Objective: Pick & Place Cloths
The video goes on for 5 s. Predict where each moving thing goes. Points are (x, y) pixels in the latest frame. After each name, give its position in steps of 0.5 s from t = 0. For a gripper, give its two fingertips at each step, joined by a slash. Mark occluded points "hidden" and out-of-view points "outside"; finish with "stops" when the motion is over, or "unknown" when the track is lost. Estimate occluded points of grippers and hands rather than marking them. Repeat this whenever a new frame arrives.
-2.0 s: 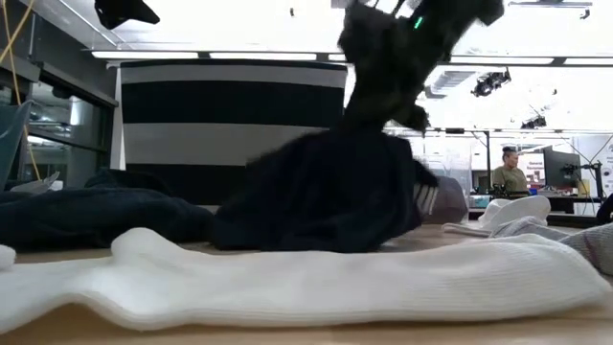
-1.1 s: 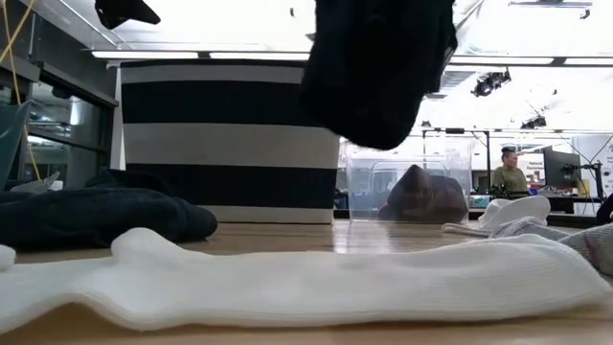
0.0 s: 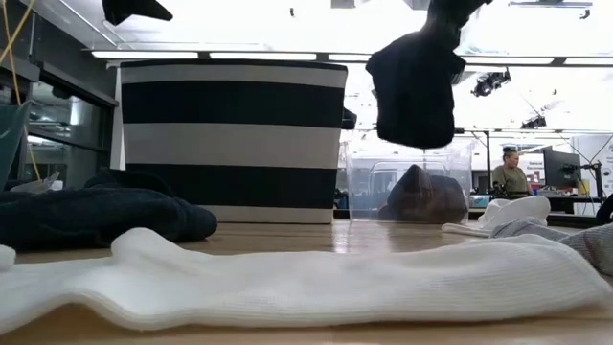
navy garment with white print: (415, 88) (414, 106) (411, 134) (408, 151) (406, 171) (405, 175) (403, 179) stops
robot's left gripper: (172, 17)/outside (173, 20)/outside (173, 20)/outside (173, 20)/outside (172, 20)/outside (172, 21)/outside (168, 23)/outside (167, 24)/outside (163, 29)/(164, 3) (163, 35)/(166, 9) (163, 71)/(160, 46)
robot's right gripper: (409, 45)/(409, 45) (407, 40)/(407, 40) (398, 96)/(398, 96) (401, 113)/(401, 113) (404, 142)/(404, 142) (407, 154)/(410, 155) (397, 137)/(415, 148) (413, 109)/(430, 122) (431, 86)/(450, 100) (441, 71)/(462, 86) (451, 40)/(471, 62)

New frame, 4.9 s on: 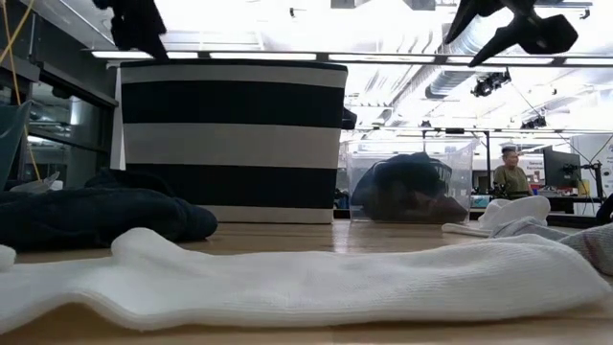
dark blue garment: (100, 215) (100, 215) (100, 215) (101, 215) (107, 212) (136, 195) (203, 145) (328, 46) (374, 16) (378, 13) (373, 13)
robot's left gripper: (166, 61)/(164, 35) (156, 105)/(148, 82) (133, 158)/(91, 140) (129, 211)/(75, 213) (118, 240)/(73, 247) (106, 245)/(104, 245) (240, 104)/(239, 103) outside outside outside outside
robot's right gripper: (449, 46)/(470, 67) (462, 28)/(479, 53) (469, 23)/(482, 48) (469, 23)/(482, 48) (468, 21)/(481, 47) (469, 21)/(481, 48) outside/(479, 29) outside outside outside outside

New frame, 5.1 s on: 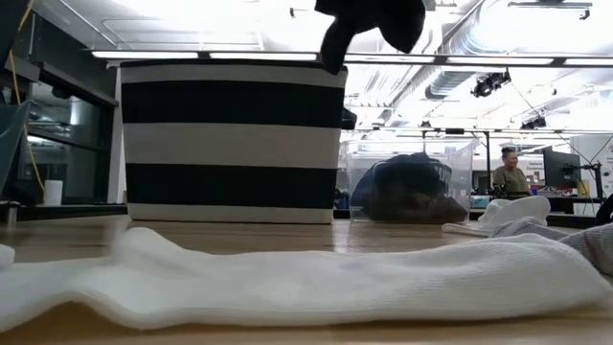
navy garment with white print: (402, 182) (402, 182) (402, 182) (402, 182) (402, 182) (402, 183) (403, 187) (405, 192) stops
dark blue garment: (372, 13) (369, 13) (381, 16) (408, 24) (426, 49) (422, 92) (415, 125) (413, 149) (411, 156) (410, 157) (408, 161)
robot's left gripper: outside outside outside outside outside outside outside (234, 9)/outside (231, 6)/outside outside outside
robot's right gripper: outside outside outside outside (411, 44)/(412, 45) (413, 93)/(414, 93) (398, 140)/(399, 141) (399, 166)/(401, 167) (393, 146)/(411, 156) (404, 101)/(420, 114) (384, 93)/(385, 93)

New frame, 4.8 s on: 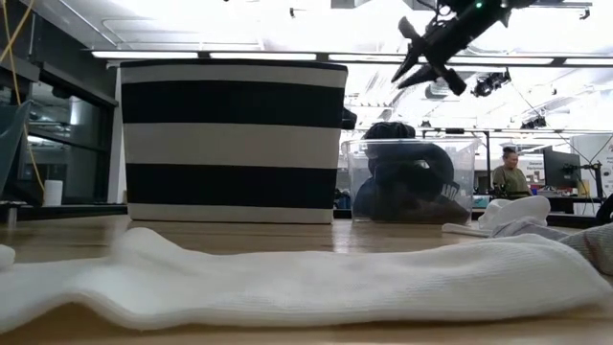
dark blue garment: (409, 157) (408, 167) stops
robot's left gripper: outside (228, 0)/outside (228, 0)/outside (228, 0)/outside (228, 0)/outside (227, 1)/outside (232, 3)/outside (206, 31)/outside (196, 60)/(203, 12) (187, 60)/(187, 13) (162, 49)/(156, 3)
robot's right gripper: (392, 81)/(397, 87) (377, 128)/(377, 128) (376, 170)/(377, 170) (374, 150)/(374, 150) (385, 121)/(399, 133) (434, 81)/(450, 97) (454, 45)/(468, 65) (468, 58)/(482, 78) (489, 122)/(499, 132) (513, 177)/(531, 185) (488, 193)/(508, 199)

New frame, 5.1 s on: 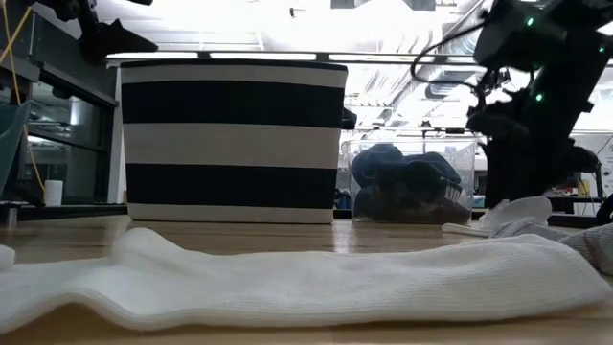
small white sock: (504, 218) (508, 218) (512, 219) (467, 191) (380, 120) (341, 59) (314, 2) hidden hidden hidden hidden
robot's left gripper: (158, 47)/(153, 1) (152, 48)/(146, 3) (152, 49)/(146, 4) (151, 50)/(145, 5) (162, 34)/outside (204, 10)/outside outside outside outside outside outside
robot's right gripper: (489, 204)/(510, 209) (503, 234)/(528, 236) (517, 238)/(529, 240) (483, 229)/(484, 229) (371, 120)/(371, 120) (328, 18)/(328, 18) outside outside outside outside outside

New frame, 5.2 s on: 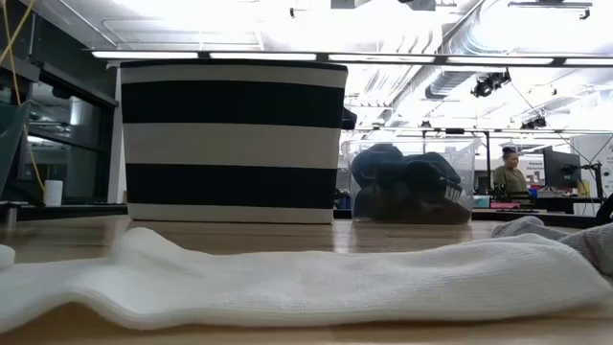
robot's left gripper: outside outside outside outside outside outside outside (61, 39)/outside (263, 1)/outside (287, 15)/outside (254, 19)/outside
robot's right gripper: outside outside outside outside outside outside outside outside/(410, 1) outside/(488, 48) (591, 51)/(554, 105) outside/(569, 191)

